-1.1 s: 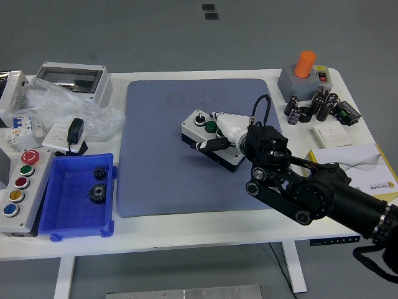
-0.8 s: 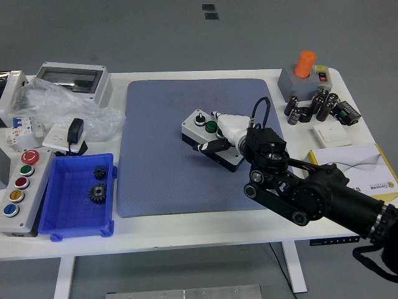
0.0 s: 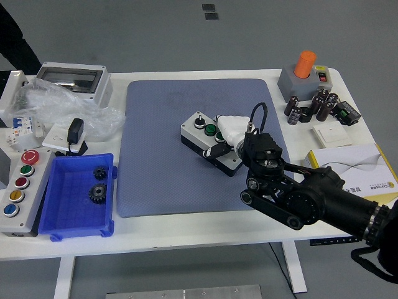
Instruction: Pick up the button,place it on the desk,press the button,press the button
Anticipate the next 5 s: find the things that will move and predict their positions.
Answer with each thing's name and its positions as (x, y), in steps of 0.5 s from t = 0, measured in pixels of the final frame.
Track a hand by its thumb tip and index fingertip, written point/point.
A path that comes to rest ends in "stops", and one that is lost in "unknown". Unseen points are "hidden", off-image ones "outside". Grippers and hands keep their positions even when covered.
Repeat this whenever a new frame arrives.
grey four-button control box: (211, 143) (211, 143) (209, 138) (183, 149) (185, 153) (189, 151) (192, 154) (194, 156) stops
white five-fingered robot hand: (203, 153)/(215, 118) (199, 151)/(215, 117) (199, 148)/(211, 113) (177, 166)/(173, 125) (179, 171)/(173, 131) (183, 167)/(177, 129) (185, 171)/(180, 133) (187, 172)/(182, 134) (188, 172)/(182, 134) (191, 173)/(182, 132) (185, 167)/(175, 120)
human hand on the left: outside outside (25, 34)/(24, 43) (85, 49)/(86, 59) (27, 60)/(25, 65) (89, 32)/(88, 39) outside outside outside outside outside
human hand on the right: outside outside outside outside outside outside (162, 10)/(166, 12) (93, 5)/(97, 7) (4, 14)/(9, 17) outside outside

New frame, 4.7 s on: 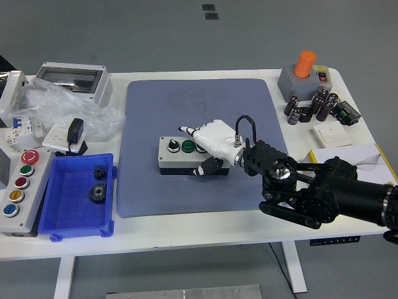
white five-fingered robot hand: (191, 173)/(179, 129) (180, 163)/(173, 114) (216, 154)/(221, 109) (236, 156)/(239, 117) (234, 167)/(222, 137) (234, 168)/(220, 144) (231, 169)/(217, 145) (230, 172)/(217, 147) (229, 161)/(216, 135) (227, 101)/(215, 69) (213, 87)/(226, 41)

